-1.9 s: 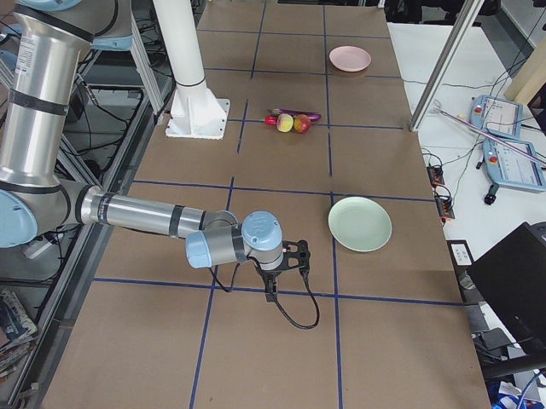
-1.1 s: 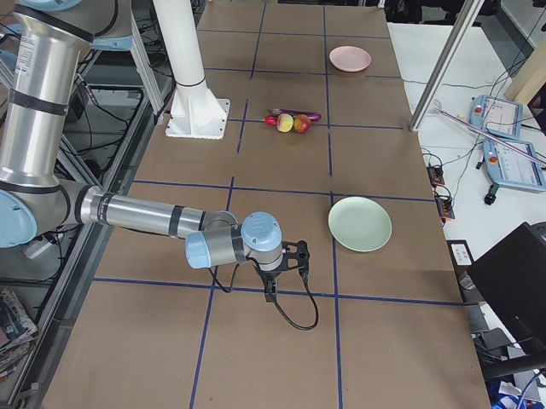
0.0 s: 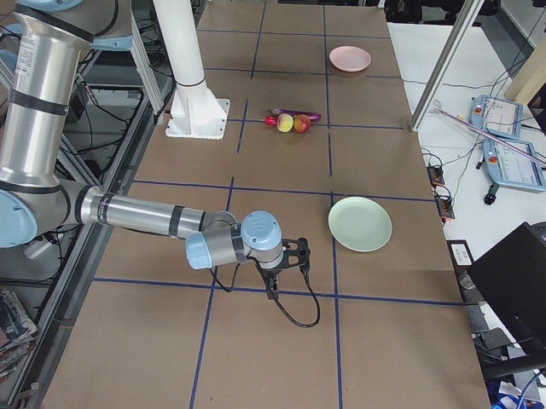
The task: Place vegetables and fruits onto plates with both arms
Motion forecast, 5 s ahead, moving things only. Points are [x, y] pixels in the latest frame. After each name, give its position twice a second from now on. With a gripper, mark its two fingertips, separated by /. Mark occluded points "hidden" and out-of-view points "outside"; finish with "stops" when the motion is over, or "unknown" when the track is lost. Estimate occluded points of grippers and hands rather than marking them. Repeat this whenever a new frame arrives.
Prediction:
yellow-pink peach: [285, 123] [285, 123] [285, 123] [285, 123] [285, 123] [285, 123] [285, 123] [285, 123] [289, 128] [295, 135] [306, 149]
robot's left gripper: outside outside outside outside outside outside outside outside outside outside/[296, 2] [305, 27]/[306, 34]
robot's right gripper: [274, 262]/[275, 291] [277, 236]/[283, 263] [300, 171]/[307, 193] [302, 125]/[307, 144] [298, 107]/[300, 122] [295, 101]/[295, 116] [292, 103]/[292, 118] [286, 111]/[286, 123] [285, 116]/[285, 127] [289, 119]/[288, 128] [304, 141]/[306, 151]

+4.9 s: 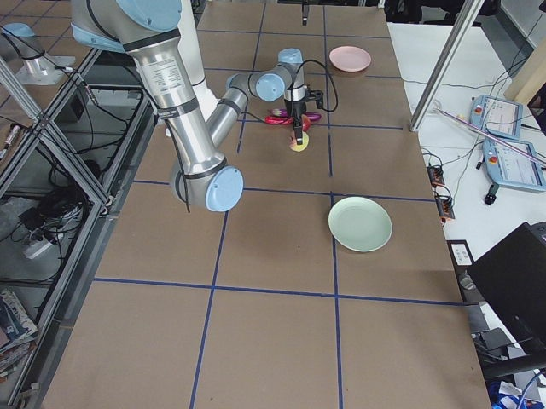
yellow-pink peach: [299, 141] [331, 180] [355, 211] [356, 217] [356, 224] stops
purple eggplant: [296, 114] [296, 114] [296, 114] [296, 114] [296, 114] [297, 114] [312, 98] [338, 70] [346, 58] [349, 51] [352, 53]
robot's left gripper: [303, 18]/[304, 24] [307, 59]/[309, 66] [297, 86]/[298, 95] [288, 98]/[284, 107] [284, 105]/[278, 113] [283, 109]/[279, 115] [297, 102]/[296, 105] [324, 74]/[326, 77] [331, 59]/[333, 61] [336, 56]/[338, 58] [338, 57]/[341, 59]
robot's right gripper: [299, 135]/[300, 145] [330, 169]/[333, 179] [356, 207]/[361, 219] [357, 207]/[364, 223] [354, 204]/[361, 221] [345, 182]/[352, 200] [323, 137]/[324, 155] [311, 113]/[308, 130] [308, 108]/[301, 122] [305, 114]/[297, 126] [300, 118]/[293, 129]

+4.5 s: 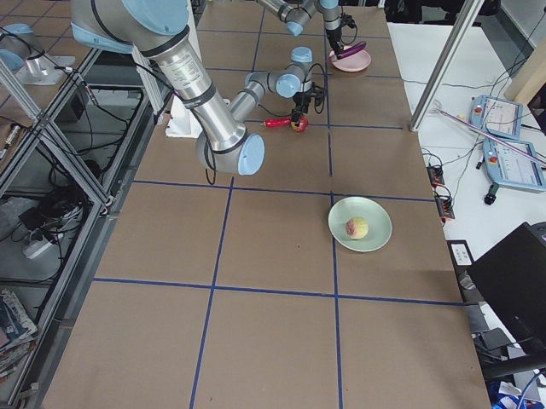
red pomegranate: [299, 124] [298, 124] [304, 129] [325, 144] [347, 160] [359, 176] [367, 194] [374, 211] [372, 213] [368, 211] [368, 211]
red chili pepper: [279, 122] [279, 122] [279, 122] hidden hidden hidden hidden [280, 121] [279, 121] [281, 120] [306, 94]
robot's left gripper: [335, 56]/[338, 58] [338, 56]/[340, 59] [341, 55]/[345, 60] [343, 54]/[350, 61] [324, 68]/[331, 73] [307, 86]/[313, 93] [294, 95]/[300, 104] [281, 110]/[285, 121] [276, 116]/[279, 125] [277, 121]/[278, 124] [309, 96]/[311, 98]
robot's right gripper: [305, 114]/[297, 126] [301, 118]/[293, 129] [300, 119]/[294, 128] [316, 116]/[310, 127] [343, 146]/[341, 159] [363, 186]/[364, 200] [369, 202]/[371, 219] [365, 191]/[368, 210] [344, 169]/[346, 189] [339, 161]/[340, 181] [334, 160]/[336, 181]

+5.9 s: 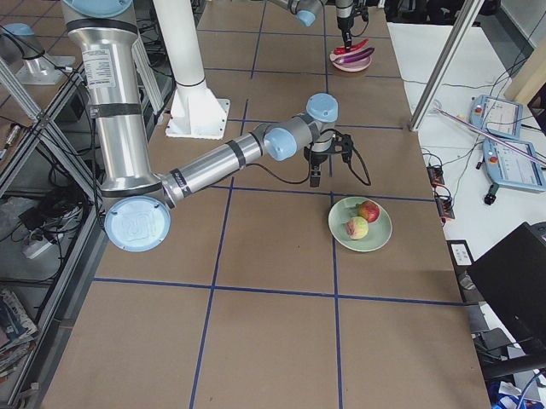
robot's left gripper: [345, 49]/[346, 52] [346, 42]/[347, 45] [345, 39]/[346, 44] [347, 30]/[347, 41] [350, 6]/[348, 15] outside outside outside outside stops
robot's right gripper: [313, 164]/[313, 186] [312, 164]/[312, 185] [312, 162]/[312, 184] [312, 165]/[311, 188] [306, 200]/[307, 225] [296, 217]/[299, 244] [288, 217]/[290, 244] [287, 214]/[288, 242] [284, 212]/[284, 240] [282, 214]/[282, 242] [280, 217]/[280, 245]

